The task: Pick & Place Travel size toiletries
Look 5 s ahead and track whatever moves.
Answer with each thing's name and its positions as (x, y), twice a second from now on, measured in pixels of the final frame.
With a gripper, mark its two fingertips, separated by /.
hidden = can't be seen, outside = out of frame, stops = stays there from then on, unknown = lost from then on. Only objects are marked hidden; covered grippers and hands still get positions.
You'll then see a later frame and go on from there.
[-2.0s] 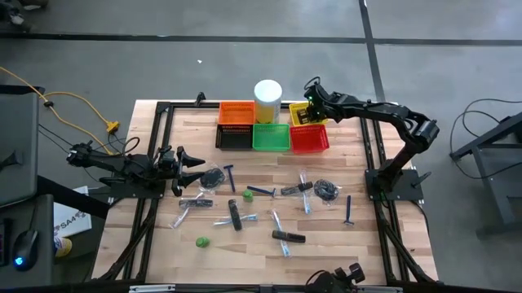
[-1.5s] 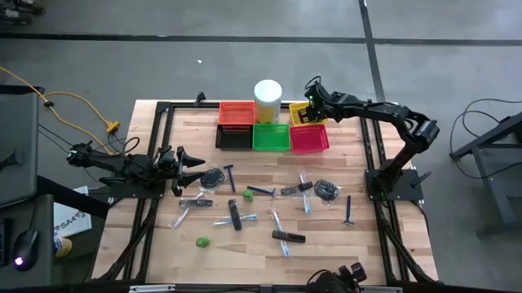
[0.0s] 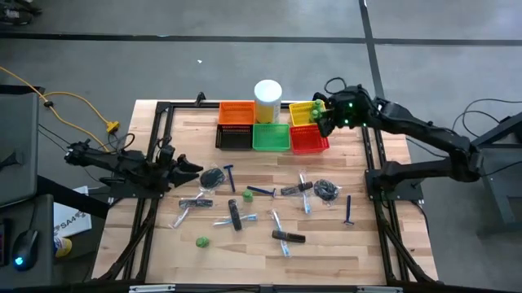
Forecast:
small green bottle: (202, 242) (202, 242) (202, 242) (202, 242) (202, 242) (202, 242) (202, 242) (203, 241) (203, 240) (204, 238) (210, 230)
robot's left gripper: (203, 170)/(199, 177) (202, 197)/(200, 207) (188, 227)/(187, 239) (188, 242)/(189, 254) (190, 239)/(194, 251) (193, 238)/(195, 251) (197, 243)/(197, 257) (199, 240)/(200, 254) (204, 236)/(205, 249) (207, 234)/(209, 246) (209, 240)/(209, 243)
robot's right gripper: (313, 121)/(320, 116) (310, 144)/(316, 138) (312, 155)/(317, 147) (313, 156)/(316, 147) (316, 161)/(317, 152) stops

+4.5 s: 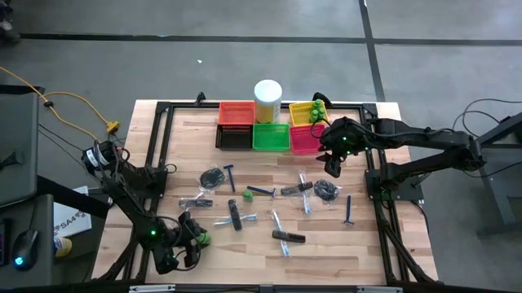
small green bottle: (204, 238) (210, 230) (217, 221) (225, 213) (232, 204) (240, 195) (244, 193) (249, 190) (253, 189) stops
robot's left gripper: (207, 234)/(209, 246) (209, 240)/(209, 243) (223, 222)/(224, 225) (243, 206)/(244, 209) (247, 195)/(248, 198) (246, 196)/(247, 199) (249, 195)/(249, 198) (253, 194)/(253, 197) (263, 192)/(263, 195) (263, 191)/(263, 194) (262, 187)/(264, 197)
robot's right gripper: (316, 159)/(318, 152) (316, 159)/(318, 152) (294, 171)/(293, 164) (260, 189)/(258, 181) (249, 188)/(248, 180) (245, 192)/(243, 182) (244, 197)/(242, 183) (244, 197)/(242, 185) (252, 195)/(250, 183) (253, 194)/(251, 186) (253, 194)/(252, 189)

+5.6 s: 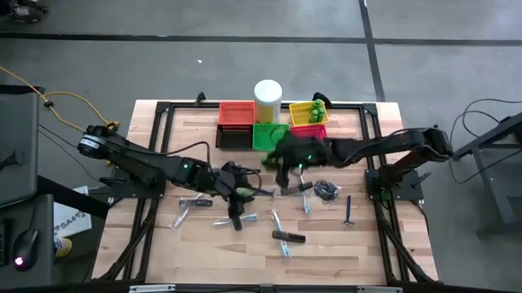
small green bottle: (268, 163) (303, 119) (307, 108) (308, 104) (307, 105) (306, 109) (305, 113) (304, 117) stops
robot's left gripper: (251, 185)/(254, 196) (230, 165)/(235, 176) (216, 155)/(222, 165) (210, 145)/(218, 152) (206, 142)/(215, 148) stops
robot's right gripper: (262, 163)/(263, 159) (297, 116)/(301, 113) (306, 100)/(310, 99) (301, 98)/(305, 97) (303, 97)/(307, 96) (302, 101)/(306, 100) (304, 100)/(308, 99) (303, 101)/(309, 100) (301, 101)/(307, 100) (298, 100)/(303, 99) (296, 98)/(302, 96)

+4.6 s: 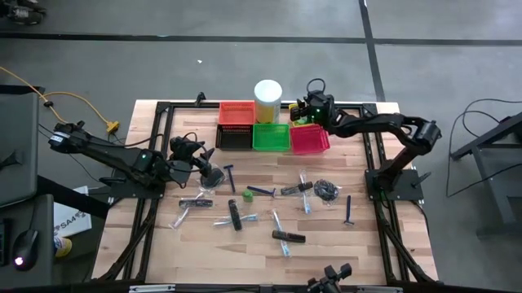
robot's left gripper: (206, 142)/(214, 148) (205, 142)/(214, 148) (205, 142)/(214, 148) (205, 142)/(214, 147) (208, 147)/(216, 152) (208, 148)/(216, 153) (210, 151)/(217, 157) (212, 153)/(220, 161) (218, 159)/(225, 167) (225, 163)/(231, 173) (225, 168)/(231, 178)
robot's right gripper: (297, 100)/(303, 98) (295, 99)/(301, 97) (292, 101)/(297, 99) (293, 99)/(297, 96) (294, 105)/(298, 101) (294, 108)/(297, 104) (296, 111)/(299, 106) (297, 112)/(299, 107) stops

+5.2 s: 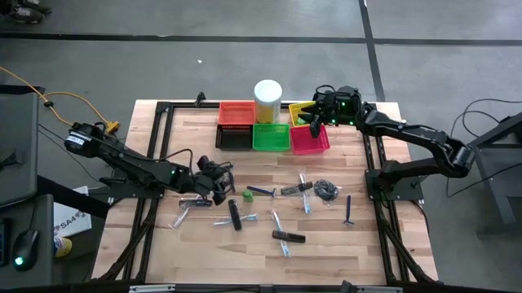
robot's left gripper: (229, 173)/(233, 183) (231, 181)/(232, 193) (236, 185)/(237, 197) (236, 185)/(238, 196) (239, 190)/(239, 201) (241, 191)/(241, 203) (242, 192)/(241, 204) (243, 193)/(243, 204) (245, 194)/(245, 206) (250, 190)/(250, 201) (251, 192)/(251, 200)
robot's right gripper: (298, 115)/(300, 110) (296, 117)/(299, 112) (298, 117)/(300, 111) (300, 117)/(302, 112) (299, 120)/(301, 114) (304, 122)/(306, 116) (307, 123)/(310, 119) (305, 131)/(306, 126) (303, 136)/(305, 130) stops

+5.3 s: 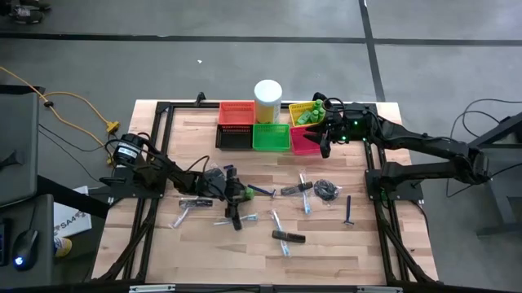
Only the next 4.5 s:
small green bottle: (248, 194) (249, 194) (252, 184) (258, 167) (263, 151) (266, 143) (267, 143) (267, 143) (268, 141) (277, 125)
robot's left gripper: (251, 191)/(251, 200) (255, 193)/(255, 201) (254, 195)/(254, 199) (256, 180)/(257, 185) (263, 157)/(263, 161) (269, 146)/(269, 151) (269, 147)/(269, 152) (269, 148)/(269, 152) (268, 141)/(269, 152) (254, 131)/(257, 144)
robot's right gripper: (303, 135)/(305, 130) (303, 135)/(305, 130) (303, 136)/(305, 130) (299, 138)/(300, 133) (282, 147)/(282, 136) (269, 149)/(268, 136) (262, 156)/(260, 143) (261, 151)/(260, 146) (262, 147)/(262, 142) (272, 126)/(273, 122)

